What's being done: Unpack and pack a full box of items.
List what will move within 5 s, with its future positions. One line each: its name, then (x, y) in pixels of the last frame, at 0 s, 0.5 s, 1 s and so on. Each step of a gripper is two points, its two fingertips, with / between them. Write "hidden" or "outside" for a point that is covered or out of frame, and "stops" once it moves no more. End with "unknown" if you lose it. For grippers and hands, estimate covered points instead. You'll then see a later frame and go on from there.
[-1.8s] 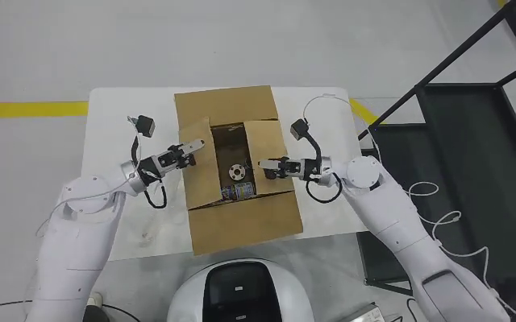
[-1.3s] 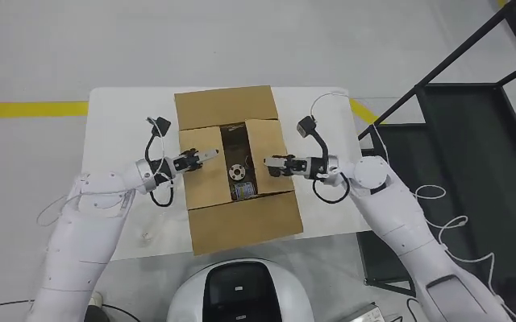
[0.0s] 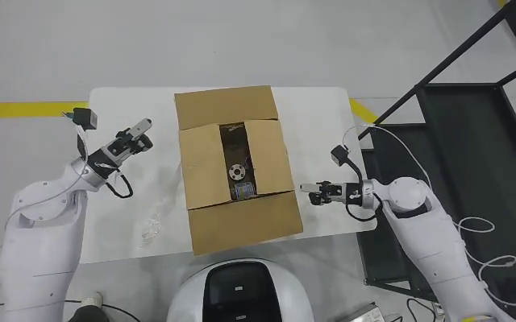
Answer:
brown cardboard box: (237, 166) (237, 166) (230, 158) (222, 152) (218, 151) (218, 151) (218, 151) (218, 151) (218, 151) (221, 149) (223, 159)
robot's left gripper: (151, 134)/(149, 122) (134, 123)/(133, 110) (135, 127)/(137, 109) (148, 128)/(156, 112) (143, 126)/(150, 109) (143, 120)/(152, 106) (150, 124)/(159, 113) (153, 114)/(169, 103) (167, 109)/(181, 97) (173, 99)/(181, 88) (176, 108)/(182, 105)
robot's right gripper: (301, 187)/(308, 195) (294, 202)/(304, 212) (304, 186)/(291, 203) (286, 168)/(273, 187) (282, 175)/(269, 194) (267, 151)/(261, 169) stops

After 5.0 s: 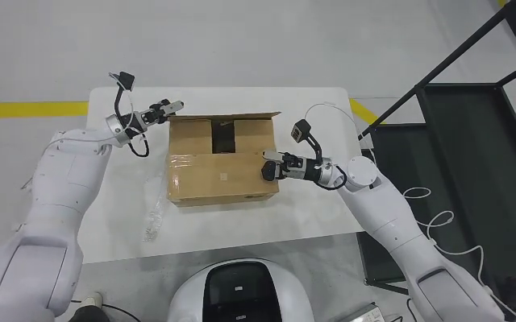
brown cardboard box: (223, 159) (229, 167) (230, 167) (230, 167) (230, 167) (230, 167) (230, 167) (230, 167) (230, 167) (233, 168) (241, 168)
robot's left gripper: (176, 108)/(182, 105) (179, 121)/(185, 125) (187, 127)/(185, 131) (194, 149)/(196, 151) (188, 148)/(188, 149) (159, 151)/(153, 149) (159, 171)/(149, 164) (157, 168)/(145, 160) (160, 166)/(150, 158) (175, 156)/(172, 148) (191, 153)/(189, 146)
robot's right gripper: (265, 153)/(261, 170) (269, 146)/(263, 165) (273, 147)/(268, 166) (271, 138)/(267, 160) (265, 128)/(269, 151) (260, 134)/(267, 154) (260, 134)/(267, 154) (260, 134)/(267, 154) (260, 136)/(265, 155) (268, 138)/(271, 158) (275, 140)/(276, 159)

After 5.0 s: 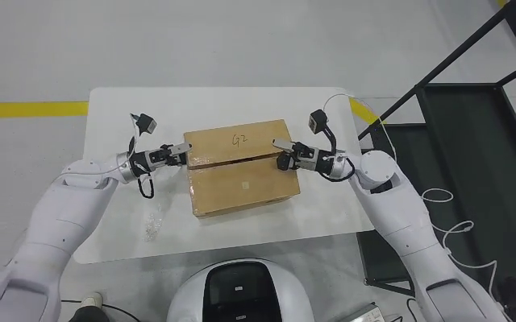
clear packing tape strip: (164, 202) (164, 201) (164, 201) (164, 201) (164, 201) (164, 201) (164, 201) (164, 201) (164, 200) (164, 193) (162, 188)
robot's left gripper: (191, 153)/(189, 146) (159, 145)/(146, 140) (140, 165)/(120, 165) (140, 168)/(119, 169) (140, 168)/(119, 169) (163, 180)/(142, 173) (167, 186)/(143, 172) (177, 192)/(149, 169) (176, 190)/(148, 161) (175, 183)/(160, 164) (167, 169)/(166, 169)
robot's right gripper: (275, 140)/(276, 159) (281, 131)/(284, 151) (274, 134)/(282, 155) stops

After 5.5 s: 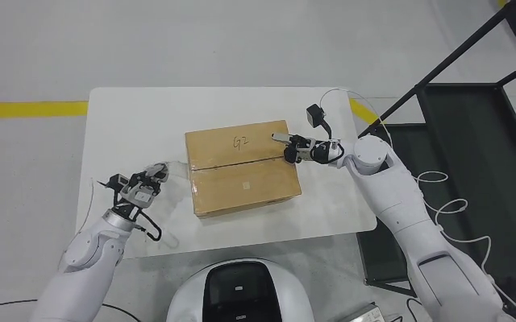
clear packing tape strip: (160, 182) (157, 177) (156, 173) (165, 170) (187, 166) (202, 166) (214, 165) (219, 161) stops
robot's left gripper: (163, 163)/(163, 163) (167, 163)/(148, 152) (168, 166)/(131, 155) (177, 161)/(141, 155) (200, 160)/(174, 149) (214, 161)/(199, 149) (234, 165)/(225, 152) (244, 164)/(235, 153) (235, 165)/(220, 155) (228, 168)/(213, 159) (190, 156)/(166, 147)
robot's right gripper: (273, 134)/(282, 154) (273, 134)/(282, 154) (273, 134)/(282, 154) (270, 141)/(278, 160) (274, 146)/(281, 165) (293, 140)/(298, 158) (302, 145)/(306, 163) (303, 149)/(308, 167) (297, 147)/(304, 164) stops

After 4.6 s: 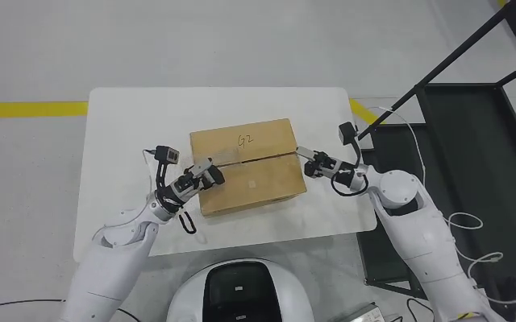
clear packing tape strip: (218, 159) (218, 159) (224, 159) (235, 159) (241, 158) (243, 158) stops
robot's left gripper: (224, 170)/(208, 161) (194, 155)/(174, 146) (227, 156)/(220, 149) (259, 152)/(252, 151) (278, 151)/(265, 154) (240, 142)/(206, 150) (158, 135)/(117, 140) (141, 142)/(104, 144) stops
robot's right gripper: (297, 148)/(304, 164) (298, 149)/(306, 166) (299, 152)/(309, 168) (295, 154)/(306, 170) (294, 151)/(305, 167) (293, 150)/(305, 164) (289, 151)/(301, 160) (275, 154)/(287, 157) (274, 150)/(292, 150) (255, 155)/(264, 150) (237, 152)/(244, 152)

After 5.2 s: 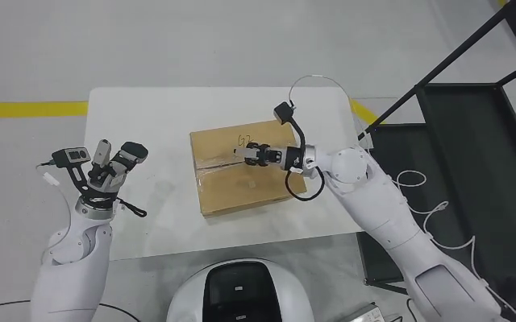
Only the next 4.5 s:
robot's right gripper: (236, 152)/(243, 152) (196, 155)/(211, 161) (177, 161)/(197, 166) (191, 151)/(209, 163) (219, 143)/(235, 158) (245, 135)/(255, 156) (267, 125)/(271, 149) (291, 119)/(291, 144) (321, 118)/(314, 142) (328, 117)/(319, 140)

